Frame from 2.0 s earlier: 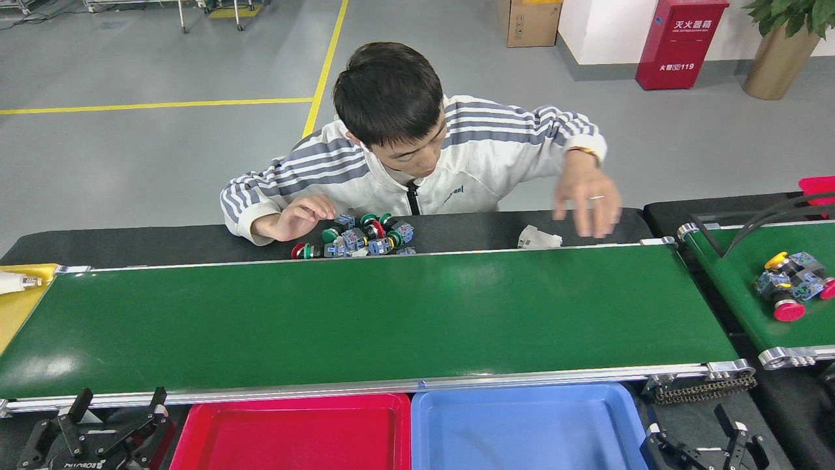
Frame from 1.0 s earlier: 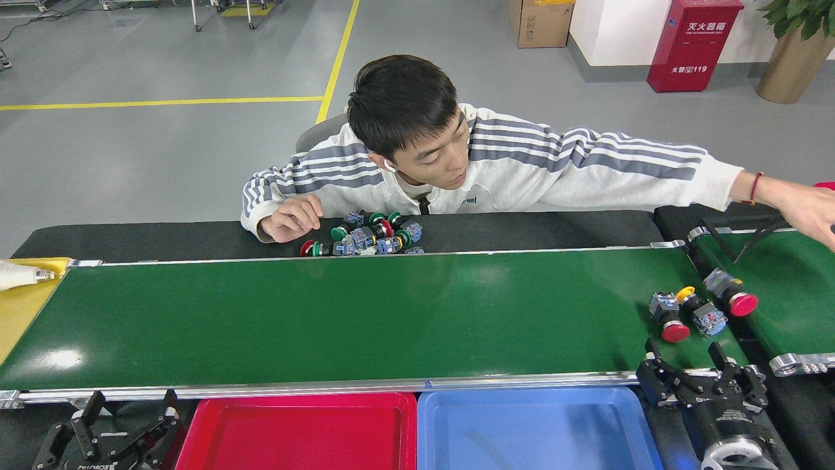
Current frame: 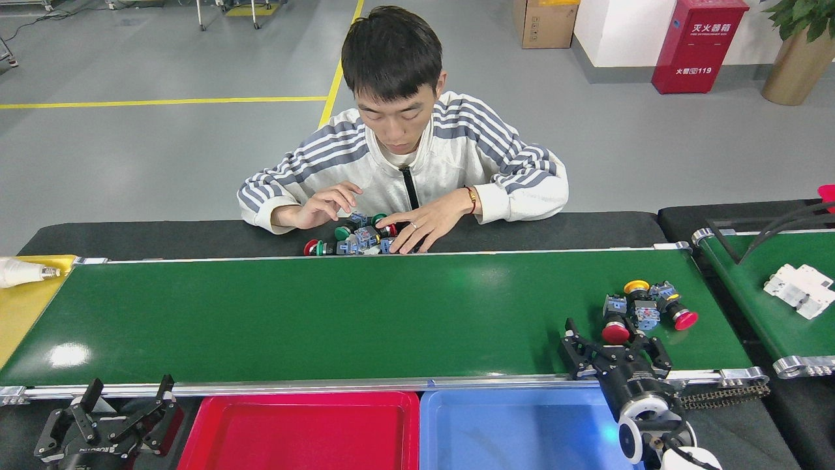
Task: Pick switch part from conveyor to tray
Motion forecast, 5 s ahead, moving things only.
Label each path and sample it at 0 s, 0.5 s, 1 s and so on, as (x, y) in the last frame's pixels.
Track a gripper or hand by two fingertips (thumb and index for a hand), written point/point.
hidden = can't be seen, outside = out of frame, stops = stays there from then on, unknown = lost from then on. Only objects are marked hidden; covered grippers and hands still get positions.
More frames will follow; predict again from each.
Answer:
red push-button switch: (614, 320) (588, 317) (455, 355) (381, 463) (377, 464) (382, 462) (386, 461) (389, 460) (390, 460) (388, 461) (377, 464)
yellow push-button switch: (642, 305) (613, 305) (582, 305) (555, 307) (518, 306) (496, 308) (477, 303) (453, 296) (422, 296) (390, 296) (349, 300)
red push-button switch: (673, 305) (644, 305) (613, 307) (586, 307) (548, 305) (527, 308) (508, 309) (481, 309) (426, 337) (362, 431) hidden
white circuit breaker: (800, 290) (758, 291) (696, 316) (669, 316) (630, 313) (608, 317) (589, 320) (564, 322) (538, 322) (505, 322) (463, 321)
red push-button switch: (388, 232) (404, 240) (399, 242) (450, 227) (666, 184) (794, 275) (792, 298) (744, 309) (720, 325) (694, 331) (649, 322)
green push-button switch: (407, 231) (425, 236) (425, 239) (465, 226) (645, 185) (758, 252) (763, 270) (755, 277) (705, 289) (661, 295) (619, 289)
green push-button switch: (395, 244) (423, 245) (420, 245) (462, 231) (667, 183) (810, 255) (811, 275) (796, 289) (740, 298) (690, 300) (646, 292)
green push-button switch: (381, 228) (383, 228) (382, 228) (382, 228) (372, 228) (380, 227) (388, 227) (405, 224) (601, 210) (784, 271) (793, 297)
red push-button switch: (412, 252) (445, 247) (446, 245) (445, 246) (435, 248) (441, 248) (432, 244) (428, 241) (626, 212) (789, 241) (779, 251)
green push-button switch: (356, 242) (341, 248) (339, 248) (339, 249) (329, 250) (337, 248) (344, 247) (349, 246) (349, 245) (347, 246) (335, 249)
hand on the left: (335, 215)/(361, 192) (339, 219)/(364, 199) (338, 223)/(364, 209) (336, 223)/(360, 210) (322, 225)/(337, 214) (326, 222)/(340, 210) (339, 227)/(357, 219) (343, 228)/(360, 221) (334, 222)/(349, 215) (329, 232)/(344, 226) (319, 244)/(334, 239)
hand on the right: (378, 225)/(391, 251) (423, 231)/(434, 247) (388, 221)/(414, 248) (441, 224)/(460, 236) (629, 189)/(657, 190) (698, 227)/(723, 242) (496, 234)/(515, 249) (407, 229)/(416, 245) (589, 217)/(615, 219) (754, 236)/(795, 233) (458, 218)/(474, 228)
robot's left gripper: (104, 384)/(170, 381) (105, 384)/(170, 381) (104, 389)/(169, 385) (107, 382)/(172, 380) (105, 388)/(170, 384) (106, 379)/(171, 375) (108, 374)/(172, 371) (119, 366)/(183, 364) (120, 370)/(183, 369) (127, 369)/(190, 368) (280, 324)/(332, 340)
robot's right gripper: (620, 323)/(571, 323) (585, 319)/(583, 319) (465, 346)/(452, 358) (461, 368)/(422, 410) (646, 367)/(585, 364) (581, 325)/(527, 331) (534, 317)/(484, 326) (482, 309)/(474, 311) (447, 322)/(446, 322) (377, 405)/(335, 456) (606, 398)/(546, 399)

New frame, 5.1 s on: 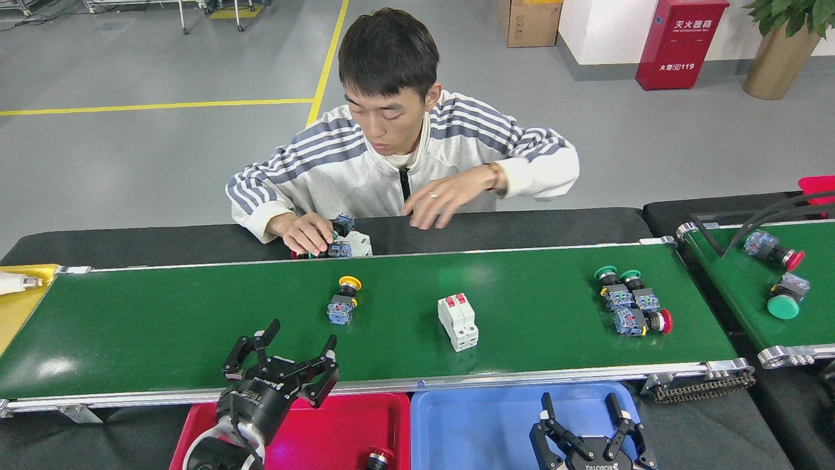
red push-button switch: (376, 465) (380, 461) (389, 457) (391, 459) (383, 464) (385, 464) (388, 462) (394, 460) (403, 458) (403, 458) hidden
yellow push-button switch: (344, 300) (319, 300) (316, 296) (309, 397) (302, 444) (303, 451) (307, 449) (315, 446) stops
white circuit breaker: (458, 321) (430, 321) (419, 320) (462, 319) (562, 402) (595, 441) (604, 444) (611, 449) (622, 454) stops
red push-button switch: (643, 321) (616, 324) (605, 329) (577, 331) (538, 330) (507, 331) (485, 332) (467, 331) (456, 326) (449, 325) (329, 434)
green push-button switch: (613, 289) (588, 290) (579, 294) (553, 296) (515, 294) (486, 296) (465, 296) (448, 296) (434, 295) (409, 294) (375, 295)
green push-button switch: (641, 291) (614, 294) (604, 298) (578, 300) (540, 298) (510, 299) (490, 300) (474, 299) (461, 297) (450, 294) (325, 396)
green push-button switch: (788, 296) (739, 305) (679, 299) (654, 301) (614, 297) (585, 297) (565, 300) (548, 303) (535, 305) (509, 303) (473, 303)
red push-button switch: (772, 249) (759, 264) (770, 285) (695, 293) (645, 289) (617, 289) (598, 292) (582, 295) (569, 299) (542, 299) (508, 297)
white circuit breaker: (354, 245) (365, 243) (437, 231) (761, 263) (776, 271) (746, 282) (723, 294) (713, 305) (703, 317) (677, 317) (640, 313)
green push-button switch: (333, 249) (341, 248) (427, 232) hidden (793, 269) (781, 271) (775, 282) (764, 301) (750, 324) (724, 322) (685, 319)
green push-button switch: (338, 228) (344, 228) (361, 227) (362, 227) (348, 228) (343, 230) (380, 224) (557, 233) (820, 286) (803, 289) (734, 292)
red push-button switch: (313, 252) (321, 252) (334, 249) (336, 248) (325, 248) (306, 238) (361, 217) (431, 202) hidden (833, 311) (791, 302)
hand on the left: (317, 245)/(333, 240) (333, 244)/(354, 240) (337, 229)/(354, 225) (328, 233)/(345, 228) (311, 245)/(328, 239) (309, 230)/(305, 241) (311, 216)/(320, 235) (316, 218)/(326, 236) (340, 222)/(346, 237) (351, 218)/(354, 235) (363, 200)/(360, 211)
hand on the right: (403, 213)/(415, 225) (348, 230)/(362, 252) (408, 223)/(428, 243) (737, 275)/(760, 267) (531, 225)/(546, 229) (351, 217)/(339, 213) (358, 216)/(366, 239) (536, 214)/(555, 227) (797, 243)/(818, 246) (524, 215)/(533, 228) (486, 213)/(500, 219)
robot's left gripper: (286, 322)/(337, 338) (297, 302)/(345, 314) (322, 299)/(324, 299) (298, 368)/(334, 403) (193, 397)/(245, 409) (141, 402)/(201, 396) (197, 368)/(254, 376) (170, 361)/(228, 360) (182, 361)/(238, 363) stops
robot's right gripper: (610, 393)/(550, 393) (489, 323)/(439, 342) (416, 313)/(412, 315) (442, 314)/(441, 314) (613, 378)/(569, 409) (649, 373)/(593, 375) (553, 337)/(498, 344) (497, 328)/(447, 340) (465, 316)/(451, 320) (445, 317)/(444, 317) (364, 399)/(314, 444)

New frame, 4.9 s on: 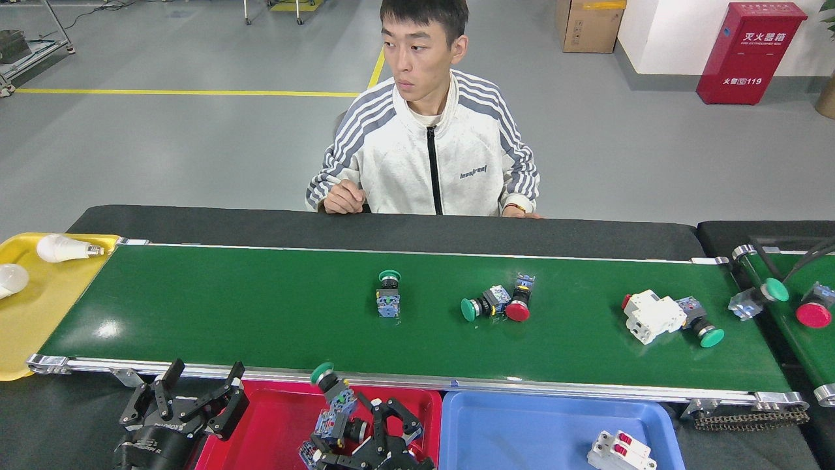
red push-button switch: hidden (386, 463) (387, 463) (390, 460) (401, 459) (412, 457) (413, 457) (395, 461) (386, 463) stops
yellow push-button switch: (326, 441) (309, 447) (302, 448) (305, 446) (318, 441) (331, 437) (332, 436) (311, 445) (301, 449) stops
red push-button switch: (343, 467) (342, 463) (343, 460) (346, 458) (359, 455) (370, 451) (371, 450) (352, 457) (342, 461) stops
white circuit breaker: (622, 454) (606, 446) (600, 443) (602, 442) (617, 449) (631, 458) (633, 460) (611, 449) (599, 444) stops
red push-button switch: (339, 427) (305, 453) (291, 465) (294, 463) (309, 462) (335, 467) (340, 469) (304, 467) (288, 467) stops
green push-button switch: (388, 294) (343, 297) (307, 299) (284, 297) (312, 324) (311, 424) (317, 420) (297, 421) (285, 427) stops
green push-button switch: (334, 388) (302, 415) (288, 426) (290, 423) (305, 418) (319, 410) (320, 410) (297, 421) (285, 427) stops
green push-button switch: (485, 303) (441, 302) (404, 302) (382, 301) (373, 298) (366, 295) (341, 294) (286, 302) (244, 307) (212, 308) (195, 306)
red push-button switch: (521, 298) (475, 295) (439, 294) (417, 294) (408, 293) (401, 290) (377, 289) (322, 295) (280, 299) (251, 300) (238, 289)
white circuit breaker: (654, 316) (605, 307) (567, 304) (544, 304) (535, 307) (535, 300) (515, 287) (512, 373) (525, 455) stops
green push-button switch: (699, 322) (649, 312) (609, 307) (586, 307) (577, 312) (577, 301) (556, 294) (498, 291) (455, 291) (425, 291) (399, 291)
green push-button switch: (758, 299) (675, 276) (622, 266) (600, 266) (595, 272) (591, 277) (566, 277) (511, 272) (469, 270) (440, 269) (416, 270)
red push-button switch: (817, 305) (728, 295) (673, 291) (650, 292) (645, 300) (639, 308) (613, 308) (556, 299) (514, 295) (482, 295) (456, 295)
hand on the right: (505, 215)/(519, 219) (439, 207)/(451, 218) (404, 203)/(416, 211) (404, 207)/(415, 213) outside outside outside outside outside outside outside
robot's left gripper: (184, 363)/(239, 367) (251, 332)/(303, 348) (280, 303)/(329, 313) (274, 300)/(296, 300) (297, 301)/(301, 302) (297, 364)/(336, 402) (182, 353)/(238, 356) (179, 355)/(231, 368) (162, 326)/(211, 334) (178, 308)/(223, 314) (177, 303)/(218, 305)
robot's right gripper: (371, 393)/(321, 435) (460, 376)/(405, 404) (590, 355)/(530, 347) (571, 321)/(516, 315) (557, 317)/(504, 312) (563, 294)/(523, 291) (521, 286)/(520, 286) (530, 351)/(505, 358) (559, 372)/(499, 380) (577, 362)/(516, 356) (475, 302)/(423, 311)

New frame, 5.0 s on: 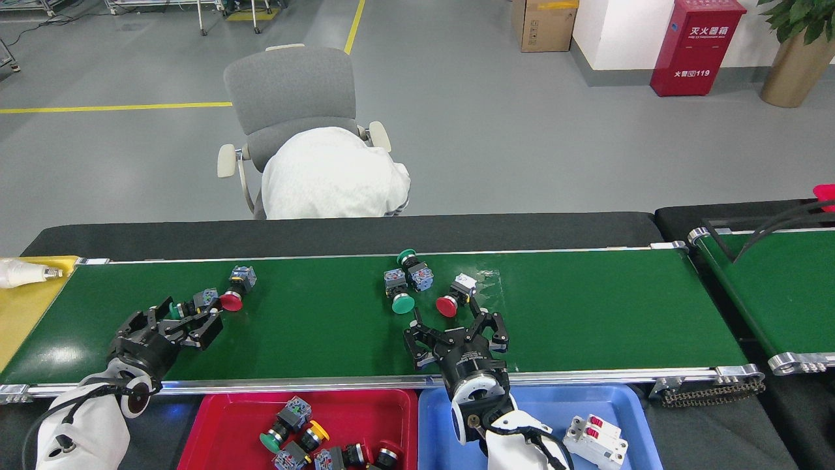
red push-button switch: (386, 458) (408, 456) (423, 455) (423, 456) hidden (396, 462) (373, 465) (362, 467) (353, 467) (362, 467) (380, 465)
yellow push-button switch: (301, 446) (327, 437) (345, 429) (343, 435) (339, 437) (321, 446) (297, 456) (285, 461) (276, 464) (286, 460) (306, 453)
red push-button switch: (342, 457) (366, 449) (382, 445) (380, 447) (370, 451) (353, 457) (329, 464) (318, 468) (311, 469) (320, 468) (336, 465)
white circuit breaker: (596, 441) (625, 453) (641, 464) (640, 465) (634, 462) (609, 451) (580, 435) (563, 427) (553, 421) (565, 427) (586, 439)
red push-button switch: (288, 465) (331, 467) (352, 465) (351, 466) (337, 465) (303, 460) (278, 468) (269, 469) hidden hidden (285, 467)
green push-button switch: (286, 423) (314, 410) (334, 403) (328, 404) (320, 407) (293, 420) (263, 436) (247, 444) (238, 449) (253, 443) (280, 433)
green push-button switch: (286, 423) (314, 410) (334, 403) (328, 404) (320, 407) (293, 420) (263, 436) (247, 444) (238, 449) (253, 443) (280, 433)
green push-button switch: (194, 305) (262, 299) (328, 341) (375, 398) (375, 406) (356, 414) (327, 423) (312, 429) (302, 432) (314, 428) (333, 423)
red push-button switch: (237, 289) (292, 260) (308, 249) (286, 248) (252, 249) (188, 264) (113, 288) (56, 306) (10, 319) (6, 311) (20, 295)
white circuit breaker: (526, 450) (554, 456) (573, 462) (574, 463) (567, 461) (542, 453) (513, 443) (498, 440) (489, 437) (500, 440) (520, 445)
green push-button switch: (398, 291) (404, 288) (408, 285) (383, 283) (348, 283) (289, 292) (221, 308) (172, 320) (127, 334) (149, 372) (228, 454)
green push-button switch: (415, 270) (424, 268) (427, 265) (404, 264) (370, 263) (312, 270) (244, 284) (194, 296) (150, 307) (143, 301) (154, 286)
red push-button switch: (455, 295) (464, 293) (470, 292) (426, 322) (334, 433) (311, 460) (287, 468) (279, 469) hidden hidden (295, 467)
hand on the right: outside (416, 213)/(425, 218) (464, 215)/(474, 220) (487, 217)/(496, 221) outside outside outside outside outside outside outside
robot's left gripper: (178, 303)/(218, 305) (250, 302)/(264, 306) (317, 330)/(335, 348) (304, 339)/(339, 378) (204, 327)/(257, 335) (212, 333)/(264, 343) (204, 327)/(255, 333) (161, 334)/(214, 332) (122, 339)/(147, 334) (147, 359)/(165, 359) (204, 419)/(248, 447)
robot's right gripper: (474, 302)/(422, 311) (487, 295)/(438, 303) (472, 289)/(471, 290) (431, 298)/(430, 298) (389, 367)/(343, 413) (709, 341)/(647, 340) (747, 364)/(684, 365) (737, 357)/(675, 361) (728, 351)/(668, 357) (725, 357)/(665, 363) (725, 357)/(665, 362)

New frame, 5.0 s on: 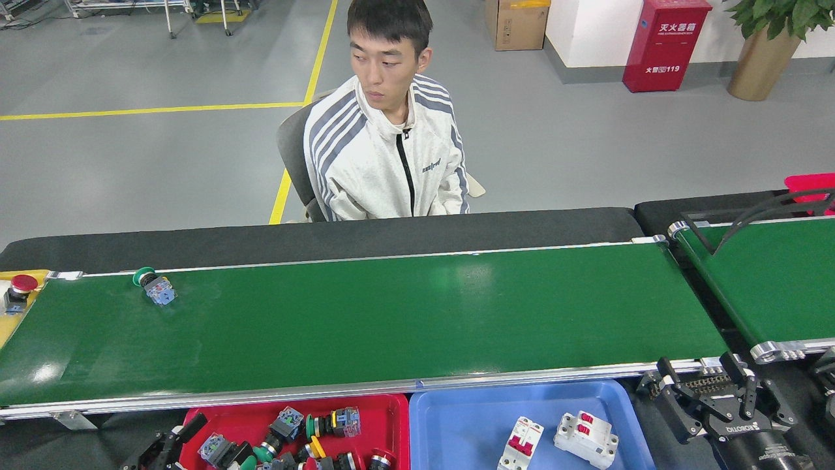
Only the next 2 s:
yellow push-button switch: (305, 453) (314, 451) (314, 450) (318, 449) (321, 447)
white circuit breaker: (586, 439) (597, 444) (598, 444) (601, 446) (604, 447)
green push-button switch: (279, 433) (289, 428) (290, 428) (293, 427) (297, 426)
green push-button switch: (279, 433) (289, 428) (290, 428) (293, 427) (297, 426)
green push-button switch: (333, 423) (343, 420) (343, 420) (347, 419) (350, 418)
red push-button switch: (20, 295) (40, 284) (42, 282) (46, 280) (53, 278)
white circuit breaker: (519, 445) (529, 449) (530, 449) (534, 450) (538, 451)
green push-button switch: (227, 454) (237, 451) (237, 450) (241, 449) (244, 447)
green push-button switch: (154, 286) (146, 280) (122, 279) (102, 277) (82, 274)
robot's left gripper: (205, 421)/(249, 449) (100, 407)/(162, 407) (82, 399)/(147, 399) (78, 385)/(143, 384) (69, 380)/(135, 378)
robot's right gripper: (724, 357)/(665, 362) (726, 358)/(666, 362) (726, 358)/(666, 363) (760, 405)/(694, 402) (766, 402)/(699, 398)

